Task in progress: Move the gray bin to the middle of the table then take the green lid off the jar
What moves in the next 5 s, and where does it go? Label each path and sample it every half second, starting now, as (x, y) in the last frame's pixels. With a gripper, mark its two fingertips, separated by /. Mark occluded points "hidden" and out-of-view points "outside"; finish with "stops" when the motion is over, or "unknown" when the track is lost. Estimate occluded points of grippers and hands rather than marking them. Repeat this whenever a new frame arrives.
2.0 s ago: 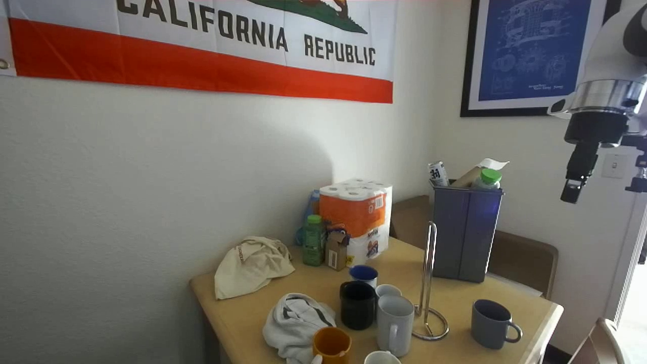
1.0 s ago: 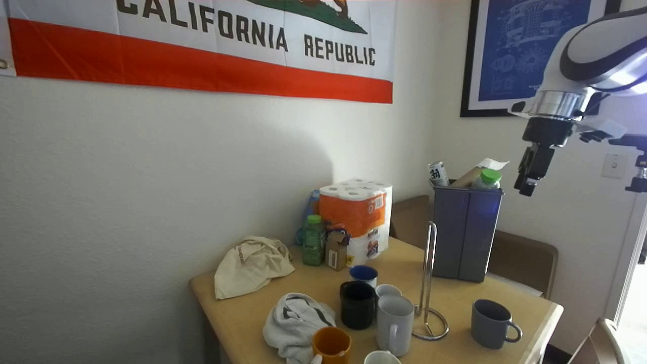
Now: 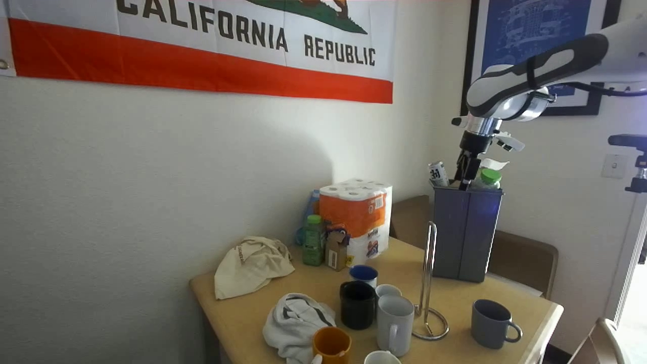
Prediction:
gray bin: (466, 233) (466, 233) (466, 233) (466, 233) (465, 235) (463, 237) (455, 238) (444, 238) (436, 241) (427, 244) (419, 248)
green lid: (490, 176) (490, 176) (490, 176) (490, 176) (489, 175) (488, 175) (484, 176) (479, 178) (470, 180) (461, 182) (453, 184)
clear jar: (482, 194) (482, 194) (482, 194) (482, 194) (481, 194) (480, 194) (475, 195) (469, 196) (461, 198) (452, 201) (443, 203)
silver drink can: (439, 176) (439, 176) (439, 176) (439, 176) (437, 176) (435, 177) (430, 176) (423, 174) (412, 177) (402, 179) (391, 182)
cardboard tube: (467, 180) (467, 180) (467, 180) (467, 180) (467, 180) (466, 180) (462, 180) (456, 180) (447, 183) (437, 185) (426, 187)
gripper: (457, 180)/(462, 190) (447, 183)/(451, 193) (445, 189)/(447, 199) (443, 192)/(444, 196) (444, 196)/(444, 197) (442, 196)/(442, 197) (434, 193)/(435, 194) (429, 193)/(430, 193) (420, 196)/(421, 197) (413, 204)/(414, 206) (404, 211)/(405, 213)

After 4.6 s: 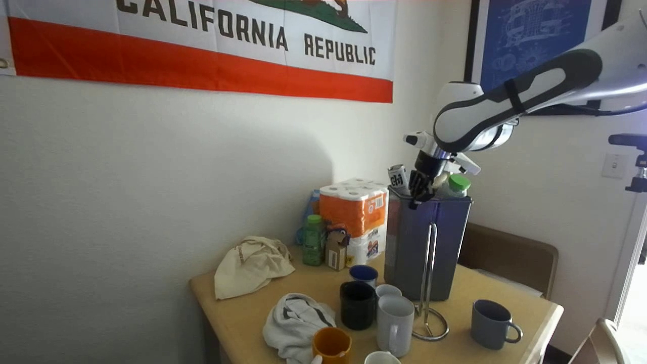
gray bin: (426, 245) (418, 248) (409, 252) stops
green lid: (459, 182) (451, 184) (444, 186) (444, 186) (441, 185) stops
clear jar: (450, 201) (441, 203) (433, 205) (433, 205) (428, 202) stops
silver drink can: (399, 180) (389, 182) (379, 184) stops
cardboard tube: (435, 186) (424, 188) (413, 189) (413, 189) (410, 188) stops
gripper: (411, 206)/(412, 208) (403, 212)/(404, 214) (393, 216)/(394, 219) (392, 217)/(393, 219) (391, 214)/(398, 226) (391, 208)/(403, 227) (394, 195)/(405, 214) (410, 177)/(423, 193) (430, 157)/(439, 170) (445, 159)/(451, 172) (444, 170)/(449, 182)

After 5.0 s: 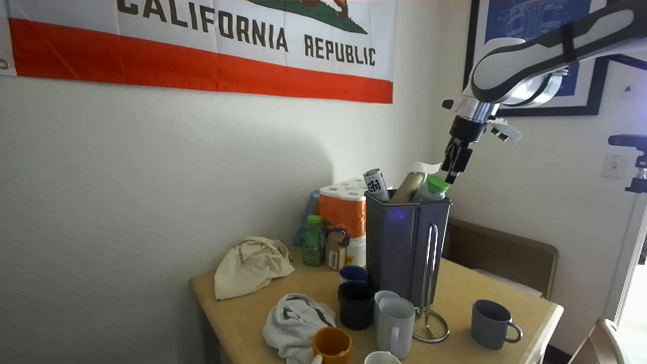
green lid: (438, 184) (438, 184) (435, 183) (434, 178) (436, 160) (455, 165) (475, 192) (485, 241) (492, 305) (499, 351) hidden
gripper: (444, 170)/(449, 182) (440, 180)/(443, 192) (438, 185)/(439, 194) (437, 180)/(438, 189) (440, 163)/(440, 171) (458, 168)/(462, 174) (484, 191)/(489, 195) (490, 242)/(496, 249) (498, 308)/(508, 320) (501, 363)/outside outside

